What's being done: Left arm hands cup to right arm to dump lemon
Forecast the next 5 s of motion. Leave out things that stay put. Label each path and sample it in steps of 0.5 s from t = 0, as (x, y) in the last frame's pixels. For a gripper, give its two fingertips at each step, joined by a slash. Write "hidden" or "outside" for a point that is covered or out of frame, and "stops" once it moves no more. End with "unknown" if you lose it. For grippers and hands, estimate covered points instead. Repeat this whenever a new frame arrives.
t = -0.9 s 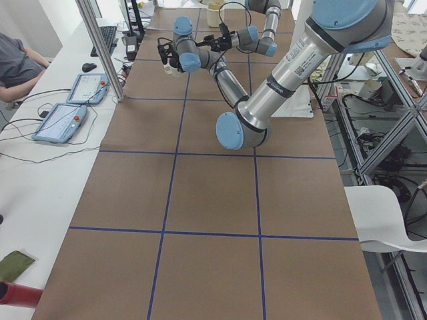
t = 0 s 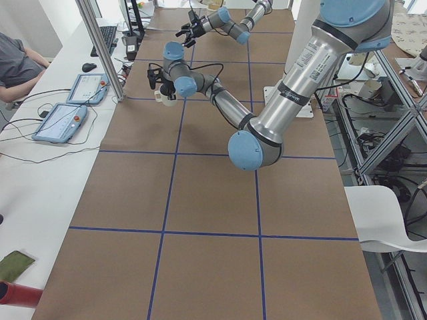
white mug: (167, 97) (177, 125) (185, 148) (188, 158) (192, 167) (194, 173) (194, 173) hidden hidden hidden hidden
robot's left gripper: (170, 98)/(170, 98) (177, 124)/(177, 123) (185, 153)/(185, 152) (190, 168)/(190, 167) (191, 173)/(192, 170) (185, 177)/(190, 163) (172, 192)/(181, 175) (176, 221)/(185, 200) (180, 235)/(187, 212) (179, 230)/(187, 207) (179, 228)/(187, 204)
robot's right gripper: (179, 46)/(177, 36) (178, 39)/(176, 30) (181, 25)/(180, 18) (184, 12)/(182, 6) (184, 7)/(183, 1) (185, 7)/(184, 1) (188, 8)/(186, 2) (192, 6)/outside (197, 7)/(195, 0) (202, 10)/(200, 3) (203, 10)/(200, 3)

